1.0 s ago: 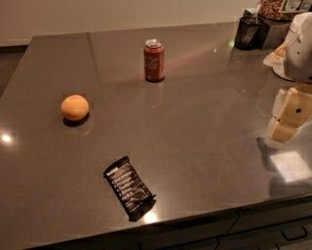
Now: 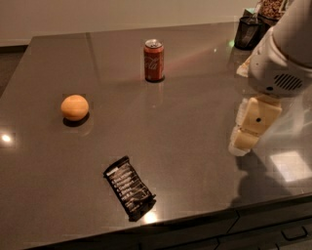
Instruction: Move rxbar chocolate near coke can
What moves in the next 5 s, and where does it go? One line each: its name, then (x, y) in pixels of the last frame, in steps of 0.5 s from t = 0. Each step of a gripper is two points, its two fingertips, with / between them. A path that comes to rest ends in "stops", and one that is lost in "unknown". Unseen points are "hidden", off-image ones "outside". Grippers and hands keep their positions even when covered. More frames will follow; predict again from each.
black chocolate rxbar: (129, 187) (129, 187) (129, 187) (129, 187) (129, 187) (129, 187) (129, 187) (129, 182) (128, 169) (142, 156) (149, 144)
robot gripper: (237, 152)/(241, 120) (203, 169)/(207, 138) (170, 185)/(175, 156) (143, 198)/(149, 170) (126, 204)/(135, 177) (124, 206)/(134, 179) (123, 208)/(133, 182) (123, 205)/(134, 180) (129, 191)/(136, 171) (143, 168)/(149, 154) (151, 152)/(156, 142)

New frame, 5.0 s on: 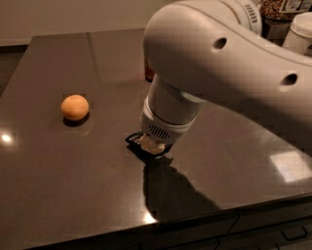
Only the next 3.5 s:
black chocolate rxbar: (149, 144) (153, 131) (158, 115) (163, 105) (167, 95) (166, 94) (164, 92) (163, 91)
robot gripper: (151, 152)/(156, 142) (154, 137)/(158, 128) (158, 118)/(162, 110) (164, 108)/(167, 101) (170, 98)/(173, 91) (168, 96)/(171, 89) (166, 94)/(170, 87) (165, 93)/(169, 86)

